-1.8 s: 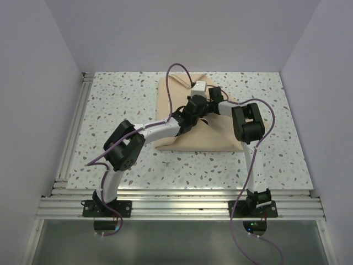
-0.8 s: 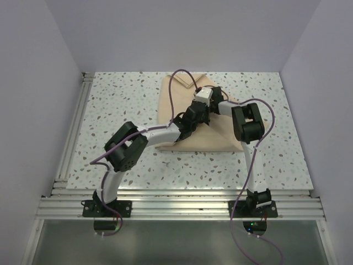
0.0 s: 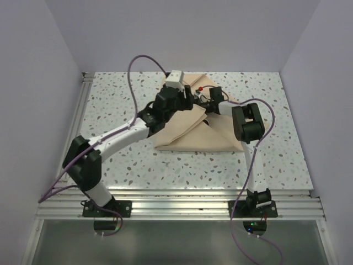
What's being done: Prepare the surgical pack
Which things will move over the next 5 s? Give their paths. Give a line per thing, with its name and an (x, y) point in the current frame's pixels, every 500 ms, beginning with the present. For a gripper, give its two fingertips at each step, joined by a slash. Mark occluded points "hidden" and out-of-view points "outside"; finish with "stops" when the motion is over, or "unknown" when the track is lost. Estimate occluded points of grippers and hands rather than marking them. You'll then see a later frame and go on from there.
robot's left gripper: (181, 95)/(194, 97) (145, 125)/(156, 123) (152, 130)/(161, 128) (159, 131)/(168, 131) (157, 131)/(166, 130) (157, 131)/(167, 130) (158, 130)/(168, 130) (159, 129)/(170, 129) (161, 130)/(172, 130) (161, 131)/(170, 131) (170, 140)/(171, 140)
robot's right gripper: (182, 120)/(182, 120) (182, 120)/(182, 120) (182, 120)/(182, 120) (182, 119)/(182, 119) (182, 110)/(184, 113) (198, 98)/(203, 106) (202, 106)/(209, 112) (204, 116)/(208, 119) (206, 116)/(206, 116) stops

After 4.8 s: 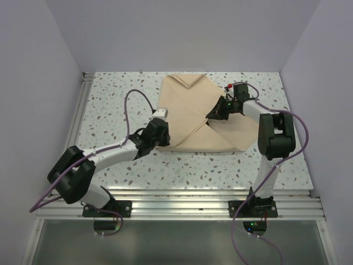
robot's left gripper: (167, 137)/(169, 137) (167, 140)/(169, 140) (170, 137)/(170, 137) (169, 142)/(169, 142) (157, 129)/(163, 129) (152, 128)/(158, 128) (152, 126)/(158, 126) (154, 128)/(160, 128) (153, 129)/(160, 129) (157, 128)/(162, 128) (160, 129)/(161, 129)
robot's right gripper: (207, 117)/(207, 117) (207, 118)/(207, 118) (207, 118)/(207, 118) (207, 116)/(207, 116) (209, 114)/(213, 117) (250, 112)/(255, 116) (261, 118)/(269, 123) (263, 122)/(269, 126) (266, 124)/(266, 124) (256, 118)/(256, 118) (236, 101)/(237, 101)

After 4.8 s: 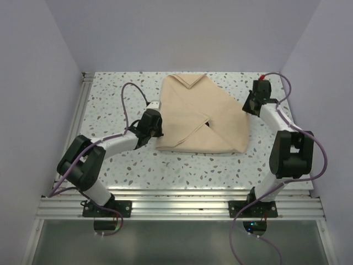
beige wrap cloth: (200, 116) (193, 114) (188, 113) (185, 112) (182, 110) (181, 109) (181, 109) (181, 109) (181, 109) (180, 111) (179, 115)
robot's left gripper: (159, 129)/(161, 129) (161, 128)/(161, 128) (162, 128)/(162, 128) (161, 128)/(161, 128) (161, 127)/(161, 127) (157, 127)/(160, 127) (148, 123)/(160, 123) (149, 109)/(161, 107) (156, 115)/(159, 114) (157, 116)/(157, 116) (154, 121)/(154, 121)
robot's right gripper: (247, 109)/(247, 109) (211, 88)/(211, 88) (170, 98)/(171, 98) (163, 104)/(163, 104) (157, 108)/(158, 108) (152, 103)/(160, 105) (190, 89)/(202, 94) (199, 115)/(214, 118) (202, 120)/(215, 122) (197, 132)/(207, 133) (192, 144)/(202, 145)

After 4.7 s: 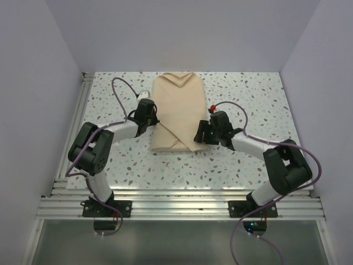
beige wrap cloth: (179, 113) (178, 117) (178, 121) stops
robot's left gripper: (155, 118)/(155, 118) (153, 123)/(153, 123) (154, 129)/(154, 129) stops
robot's right gripper: (194, 139)/(204, 140) (191, 149)/(201, 149) (192, 156)/(204, 157) (196, 141)/(199, 142) (192, 158)/(192, 158) (187, 142)/(187, 142) (189, 134)/(189, 134) (189, 126)/(189, 126) (188, 106)/(188, 106) (187, 99)/(187, 99) (178, 86)/(178, 86)

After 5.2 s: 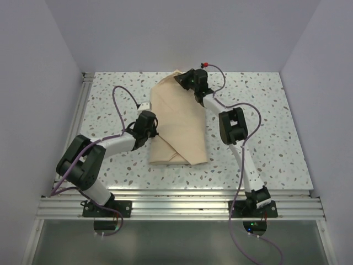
robot's left gripper: (154, 129)/(154, 129) (142, 126)/(153, 124) (154, 106)/(154, 106) (151, 112)/(151, 112) (152, 109)/(152, 109) (151, 102)/(151, 102) (150, 97)/(150, 97) (151, 95)/(151, 95) (152, 89)/(152, 89) (153, 91)/(153, 91) (146, 84)/(150, 83)
robot's right gripper: (175, 78)/(176, 79) (192, 69)/(194, 72) (200, 95)/(200, 95) (199, 110)/(199, 110) (199, 110)/(199, 110) (200, 101)/(200, 101) (201, 96)/(201, 96) (201, 92)/(201, 92) (201, 93)/(201, 93) (201, 93)/(201, 93) (201, 88)/(203, 91)

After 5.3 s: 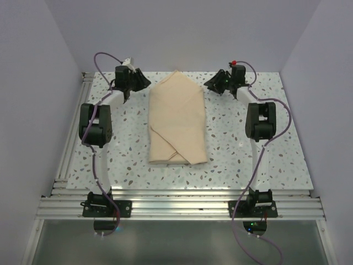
beige wrap cloth: (178, 121) (178, 121) (178, 121) (178, 121) (178, 120) (177, 117) (177, 118) (177, 121) (178, 124) (178, 129) (178, 132)
robot's left gripper: (145, 84)/(150, 83) (146, 93)/(151, 91) (147, 95)/(152, 93) (151, 93)/(151, 93) (151, 92)/(151, 92) (149, 86)/(149, 86) (146, 93)/(146, 93) (144, 93)/(144, 93) (145, 99)/(145, 99) (144, 112)/(144, 112) (144, 124)/(144, 124)
robot's right gripper: (205, 85)/(208, 88) (203, 89)/(205, 92) (200, 90)/(202, 92) (200, 91)/(200, 91) (201, 89)/(201, 90) (202, 82)/(202, 82) (204, 87)/(204, 87) (207, 91)/(207, 92) (210, 97)/(210, 97) (212, 111)/(212, 111) (212, 123)/(212, 123)

